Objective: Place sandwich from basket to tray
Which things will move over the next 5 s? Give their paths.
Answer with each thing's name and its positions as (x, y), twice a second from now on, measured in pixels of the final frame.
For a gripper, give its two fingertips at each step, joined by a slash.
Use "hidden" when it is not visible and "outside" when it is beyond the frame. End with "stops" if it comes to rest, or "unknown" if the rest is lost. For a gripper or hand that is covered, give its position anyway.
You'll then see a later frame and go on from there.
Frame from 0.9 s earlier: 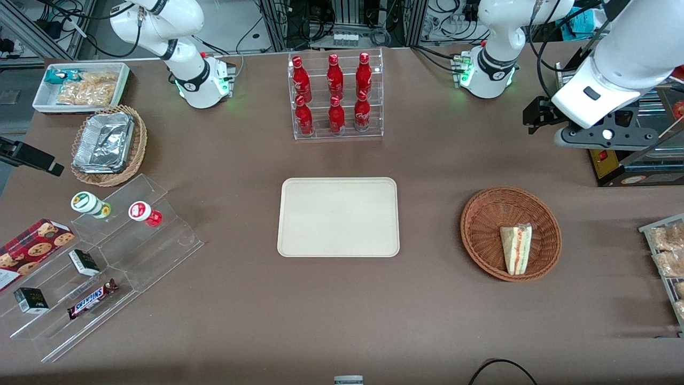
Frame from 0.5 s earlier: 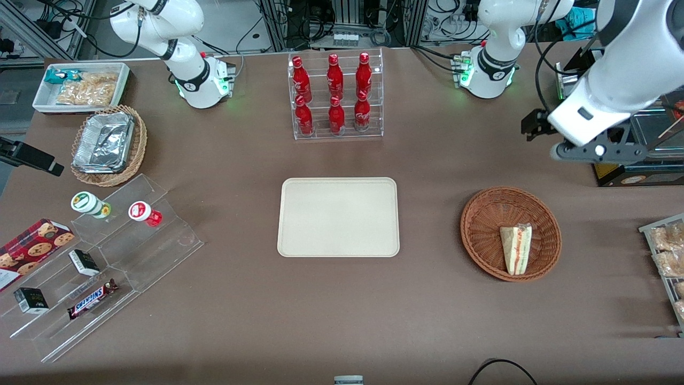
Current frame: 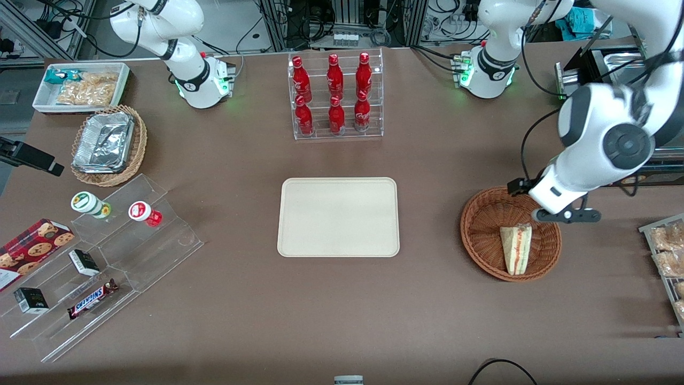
wrapped triangular sandwich: (516, 248) (516, 248) (516, 248) (515, 249) (516, 245) (472, 223) (395, 210) (350, 217) (334, 214) stops
gripper: (515, 193)/(550, 193) (508, 208)/(540, 207) (499, 229)/(527, 227) (506, 241)/(527, 239) (513, 240)/(518, 239) (490, 216)/(494, 215) (379, 195)/(382, 192) (342, 214)/(345, 211) (330, 203)/(334, 202) (327, 196)/(331, 196) (329, 200)/(340, 200)

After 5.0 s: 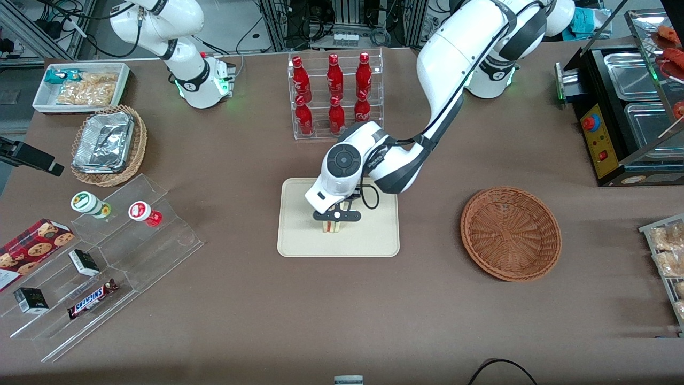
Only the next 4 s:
gripper: (328, 200)/(341, 200) (343, 209)/(376, 206) (454, 184)/(495, 178) (554, 145)/(600, 141) (543, 132)/(588, 132) (526, 120)/(572, 119) (527, 123)/(573, 122) (537, 120)/(584, 118) (536, 121)/(582, 119)

